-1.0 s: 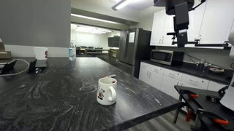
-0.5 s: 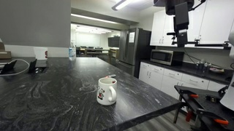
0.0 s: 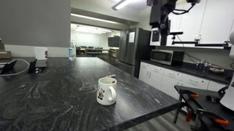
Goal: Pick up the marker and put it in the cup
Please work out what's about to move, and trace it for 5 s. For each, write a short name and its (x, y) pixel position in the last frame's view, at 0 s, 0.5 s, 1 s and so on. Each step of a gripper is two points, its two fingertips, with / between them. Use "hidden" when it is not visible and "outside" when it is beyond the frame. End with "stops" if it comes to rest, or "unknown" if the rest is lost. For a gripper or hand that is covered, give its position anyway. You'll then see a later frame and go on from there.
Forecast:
gripper: (162, 46)/(156, 41) (130, 44)/(115, 41) (120, 47)/(106, 44) (118, 53)/(106, 50) (120, 60)/(109, 58) (116, 66)/(106, 63) (116, 70)/(106, 68) (115, 75)/(106, 73) (116, 76)/(107, 75) (116, 77)/(108, 76) (112, 77)/(109, 77)

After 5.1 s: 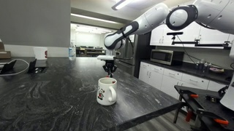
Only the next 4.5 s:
marker with red cap: (110, 76) (106, 70) (107, 56) (114, 57) (113, 62) (109, 67) (106, 69) (107, 84) (106, 86) (106, 86)
gripper: (111, 77)/(109, 77) (107, 71)/(105, 71) (109, 57)/(107, 57) (114, 53)/(112, 54) (113, 59)/(110, 60) (108, 63)/(105, 63) (105, 64)/(102, 64) (108, 68)/(102, 69) (113, 68)/(99, 68) (117, 63)/(102, 62)

